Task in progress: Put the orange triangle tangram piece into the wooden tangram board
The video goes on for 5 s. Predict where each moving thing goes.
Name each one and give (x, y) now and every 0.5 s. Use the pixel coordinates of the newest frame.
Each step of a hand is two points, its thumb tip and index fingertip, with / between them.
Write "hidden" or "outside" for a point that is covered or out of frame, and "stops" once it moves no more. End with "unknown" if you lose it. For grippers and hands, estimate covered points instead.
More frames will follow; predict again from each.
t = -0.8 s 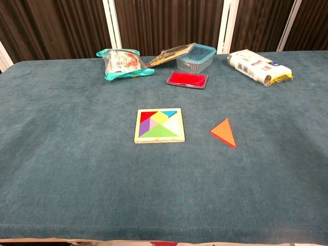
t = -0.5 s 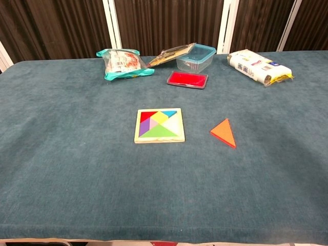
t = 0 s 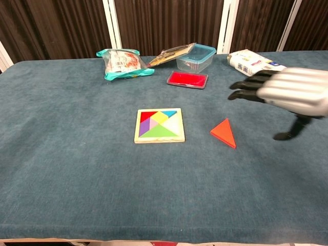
orange triangle tangram piece: (224, 133) (224, 133) (224, 133) (226, 136) (228, 139) (228, 134) (211, 113) (182, 105) (167, 114) (171, 118) (173, 120)
silver robot hand: (275, 137)/(229, 98) (257, 133)/(216, 107) (247, 139)/(216, 121) (245, 140)/(221, 125) (242, 141)/(227, 129) (238, 132)/(230, 123) (221, 111)/(214, 103) (192, 101)/(184, 94) (176, 109)/(168, 103) (180, 112)/(171, 107) (182, 114)/(173, 109)

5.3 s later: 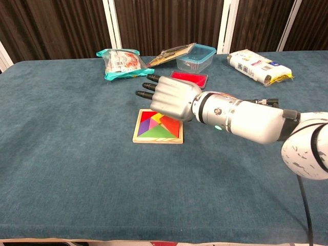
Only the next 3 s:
silver robot hand: (181, 117)/(172, 112) (181, 117)/(172, 112) (184, 116)/(173, 111) (188, 116)/(174, 112) (189, 117)/(168, 111) (193, 115)/(161, 102) (263, 113)/(231, 63)

